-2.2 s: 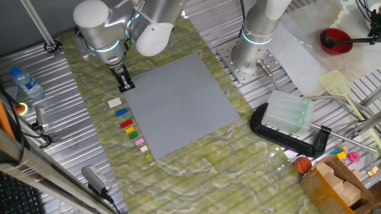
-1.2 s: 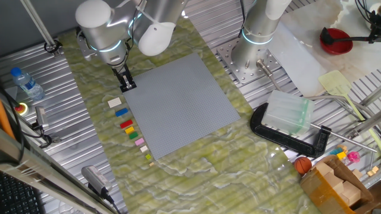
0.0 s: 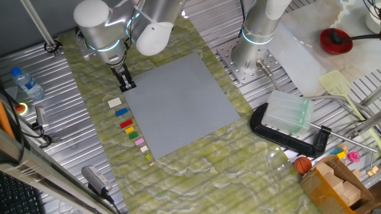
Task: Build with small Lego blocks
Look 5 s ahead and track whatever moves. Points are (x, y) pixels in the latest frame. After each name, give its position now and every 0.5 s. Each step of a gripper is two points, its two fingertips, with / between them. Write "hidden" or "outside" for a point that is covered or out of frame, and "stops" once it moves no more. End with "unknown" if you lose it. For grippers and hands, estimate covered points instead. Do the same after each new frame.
black ladle: (349, 38) (354, 34) (355, 33) (355, 33) (358, 29) (360, 26) (359, 23) (359, 20) (358, 18) (361, 17) (362, 14)

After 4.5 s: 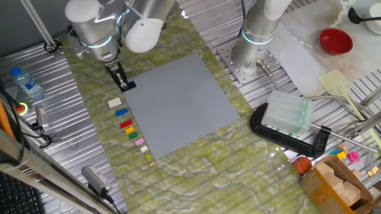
black ladle: (361, 17) (362, 14) (361, 13) (360, 13) (360, 13) (364, 11) (367, 8) (369, 9) (371, 9) (376, 9) hidden

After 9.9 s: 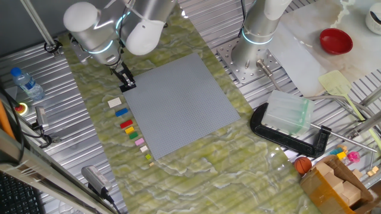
gripper: (132, 84)/(132, 84) (135, 83)/(135, 83) (137, 80)/(137, 80) (140, 83)/(140, 83) (144, 91)/(144, 91) (145, 99)/(145, 99) (145, 96)/(145, 96) (147, 79)/(147, 79) (151, 77)/(151, 77) (154, 76)/(154, 76) (150, 79)/(150, 79)

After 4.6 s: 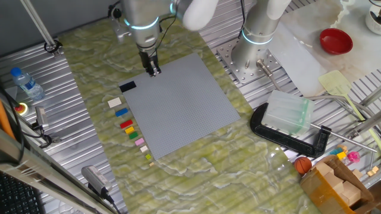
gripper: (153, 76)/(153, 76) (149, 79)/(149, 79) (140, 78)/(140, 78) (129, 76)/(129, 76) (128, 81)/(128, 81) (128, 84)/(128, 84) (129, 84)/(129, 84) (130, 84)/(130, 84) stops

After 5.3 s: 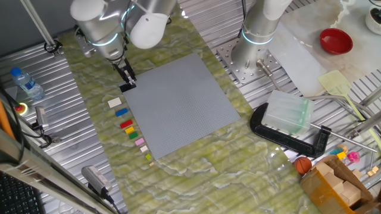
gripper: (133, 83)/(133, 83) (133, 83)/(133, 83) (131, 84)/(131, 84) (131, 85)/(131, 85) (132, 85)/(132, 85) (132, 85)/(132, 85) (132, 85)/(132, 85) (130, 80)/(130, 80) (130, 81)/(130, 81) (122, 84)/(122, 84) (117, 88)/(116, 85)

